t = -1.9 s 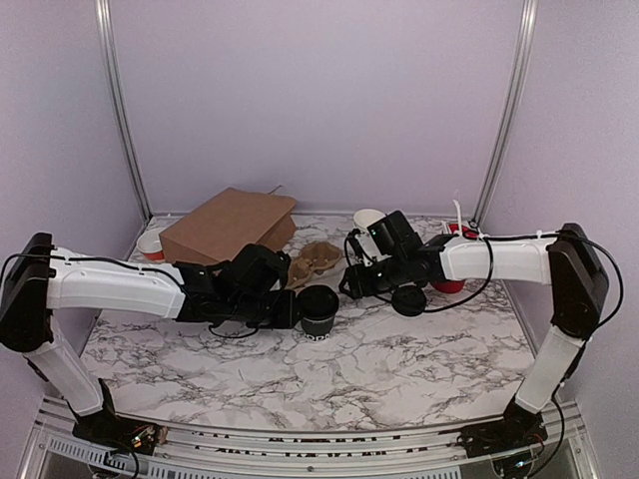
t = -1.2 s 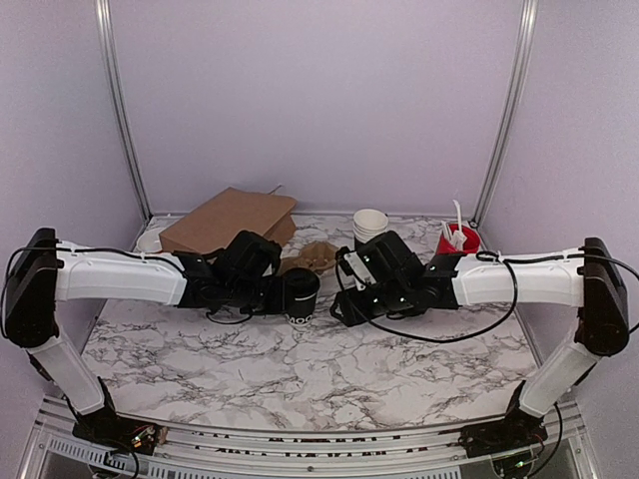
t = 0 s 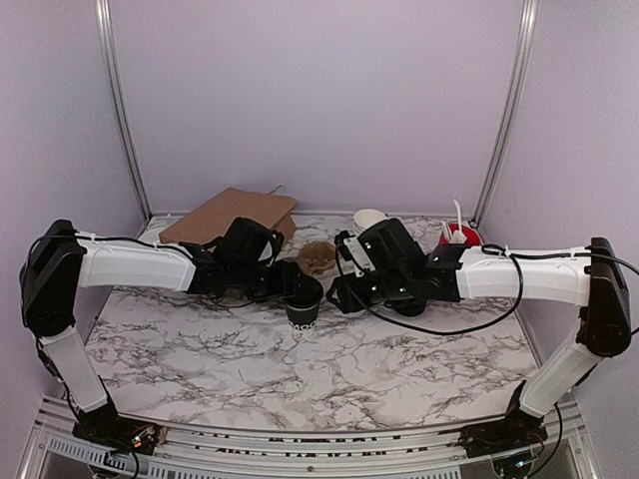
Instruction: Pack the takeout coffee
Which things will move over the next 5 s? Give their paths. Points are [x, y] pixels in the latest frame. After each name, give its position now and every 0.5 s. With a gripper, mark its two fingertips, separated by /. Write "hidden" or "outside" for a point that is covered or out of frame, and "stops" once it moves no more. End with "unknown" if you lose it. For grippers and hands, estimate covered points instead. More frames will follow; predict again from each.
black lidded coffee cup: [303, 301] [319, 325] [322, 329] [322, 329] [322, 328] [321, 327] [322, 329] [327, 332] stops
robot's left gripper: [285, 292]/[309, 287] [300, 327]/[324, 317] [299, 308]/[324, 303] [302, 312]/[320, 311] [301, 311]/[319, 309] [302, 311]/[320, 310] [300, 310]/[318, 309] [303, 314]/[321, 313] stops
robot's right gripper: [329, 296]/[348, 290] [337, 296]/[356, 290] [344, 304]/[363, 298] [346, 317]/[362, 311] [347, 356]/[359, 351] [330, 286]/[345, 281] [316, 315]/[330, 309] [324, 294]/[341, 284] [320, 328]/[331, 318] [329, 305]/[346, 291] [342, 366]/[355, 350]

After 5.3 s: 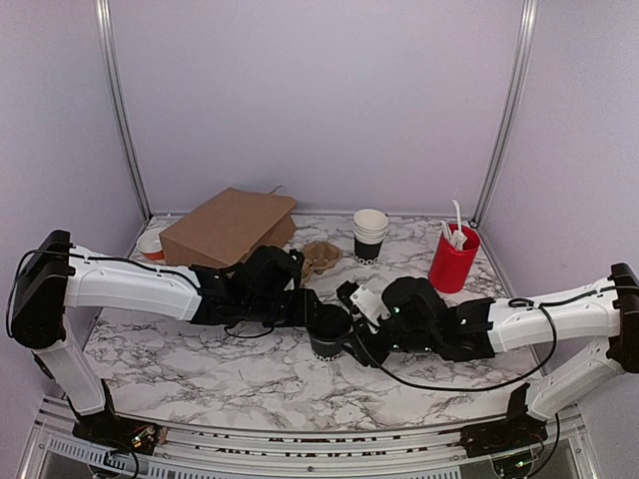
black lidded coffee cup: [329, 331] [331, 333] [332, 334] [332, 335] [331, 335] [329, 335] [326, 335] [328, 334] [367, 317] [417, 314] [449, 313]
robot's left gripper: [305, 313]/[324, 312] [306, 313]/[324, 312] [309, 313]/[327, 312] [304, 309]/[324, 308] [294, 291]/[316, 290] [282, 289]/[303, 287] stops
robot's right gripper: [338, 343]/[353, 327] [334, 307]/[348, 294] [334, 332]/[347, 320] [325, 304]/[346, 288] [322, 316]/[350, 294] [313, 333]/[344, 308] [316, 332]/[343, 311] [318, 329]/[342, 311] [348, 307]/[375, 293] [435, 303]/[463, 300] [440, 297]/[473, 297]

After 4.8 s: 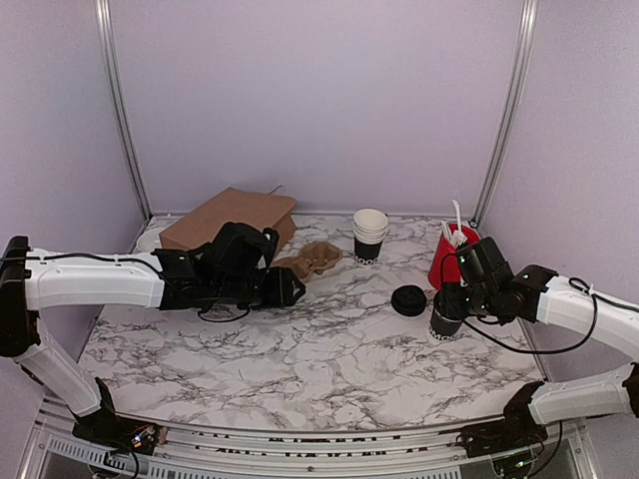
brown paper bag: [231, 238] [231, 238] [231, 238] [231, 238] [231, 238] [231, 238] [231, 238] [231, 238] [231, 238] [230, 239] [218, 256]
robot's left gripper: [283, 293]/[303, 290] [282, 292]/[303, 288] [282, 291]/[302, 288] [277, 285]/[297, 282] [269, 283]/[289, 279] [264, 281]/[284, 276] [233, 269]/[253, 261] [196, 253]/[213, 242] [196, 253]/[207, 242] [196, 256]/[199, 252] [182, 275]/[182, 275]
robot's right gripper: [441, 298]/[468, 298] [440, 298]/[476, 298] [447, 282]/[484, 284] [444, 275]/[481, 275] [439, 276]/[477, 274] [439, 276]/[477, 274] [430, 265]/[470, 263] [391, 275]/[431, 266] [387, 272]/[427, 263] [384, 275]/[424, 266] [372, 276]/[411, 266]

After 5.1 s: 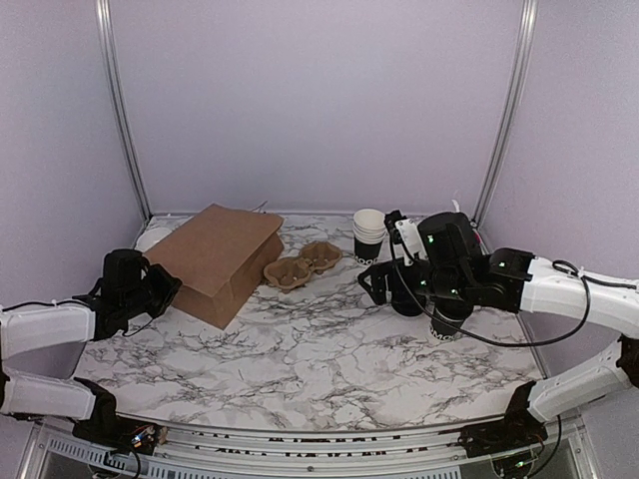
brown paper bag: [213, 262] [200, 261] [209, 246] [226, 244] [239, 244] [248, 239] [276, 218] [272, 222] [210, 272] [204, 273] [203, 271]
robot's left gripper: [179, 282]/[179, 282] [163, 270]/[163, 270] [160, 250]/[160, 250] [170, 252]/[170, 252] [175, 252]/[175, 252] [178, 250]/[178, 250] [174, 259]/[186, 250] [146, 264]/[168, 250] [145, 271]/[168, 257] [111, 273]/[135, 253] [99, 273]/[123, 250]
robot's right gripper: [359, 279]/[397, 267] [340, 244]/[374, 237] [350, 227]/[378, 224] [372, 218]/[392, 220] [348, 251]/[363, 253] [330, 254]/[337, 257] [336, 186]/[336, 186] [237, 209]/[237, 209] [204, 258]/[205, 257] [169, 274]/[187, 254] [245, 214]/[282, 186]

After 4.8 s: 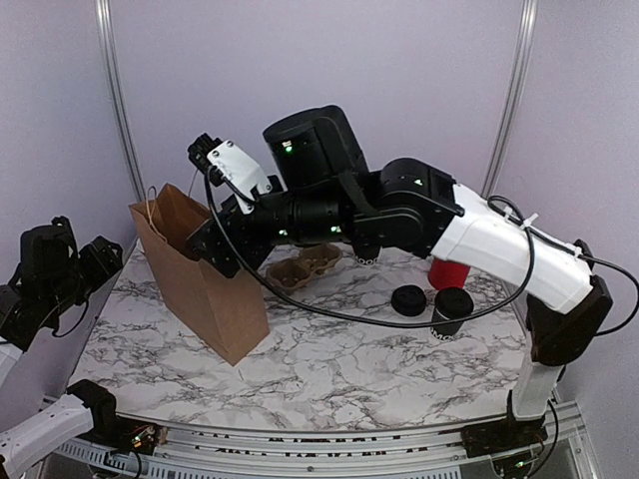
cardboard cup carrier: [304, 265] [304, 266] [304, 267] [303, 270] [296, 269] [307, 243] [317, 241] [319, 229] [321, 225] [322, 219] [330, 193]
robot's left gripper: [96, 271]/[120, 249] [107, 278]/[131, 253] [110, 287]/[134, 261] [114, 288]/[142, 267] [117, 286]/[144, 266] [126, 289]/[145, 261] [135, 264]/[153, 233] [118, 229]/[137, 200] [142, 210]/[161, 199] [166, 195]/[166, 195] [172, 171]/[173, 171]
robot's right gripper: [192, 241]/[227, 208] [303, 224]/[333, 208] [302, 252]/[324, 236] [298, 279]/[318, 265] [296, 282]/[307, 275] [309, 245]/[321, 238] [316, 241]/[328, 234] [317, 232]/[330, 224] [320, 228]/[333, 220] [320, 225]/[333, 218] [330, 192]/[345, 185]

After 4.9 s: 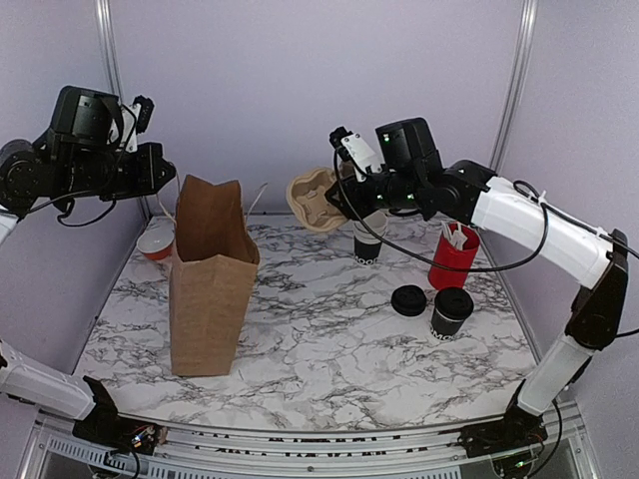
brown paper bag: [212, 276] [203, 272] [212, 282] [207, 263] [216, 299] [226, 301] [229, 298] [233, 298] [244, 295] [250, 280] [247, 277]
cardboard cup carrier: [329, 195] [344, 177] [366, 149] [368, 142] [375, 178] [360, 254] [314, 295] [281, 303] [259, 285] [257, 278] [257, 278]
robot's left gripper: [173, 173]/[173, 173] [180, 173]/[180, 173] [182, 180]/[183, 180] [196, 184]/[196, 185] [247, 250]/[247, 250] [253, 240]/[253, 240] [256, 234]/[256, 234] [258, 232]/[258, 232] [260, 225]/[260, 225] [244, 173]/[245, 173] [280, 180]/[280, 179]
robot's right gripper: [328, 196]/[343, 189] [342, 184]/[358, 176] [365, 150]/[383, 142] [366, 143]/[384, 135] [373, 176]/[390, 168] [351, 249]/[363, 239] [304, 292]/[314, 277] [267, 304]/[275, 287] [248, 280]/[259, 266] [253, 278]/[266, 265] [252, 274]/[265, 260]

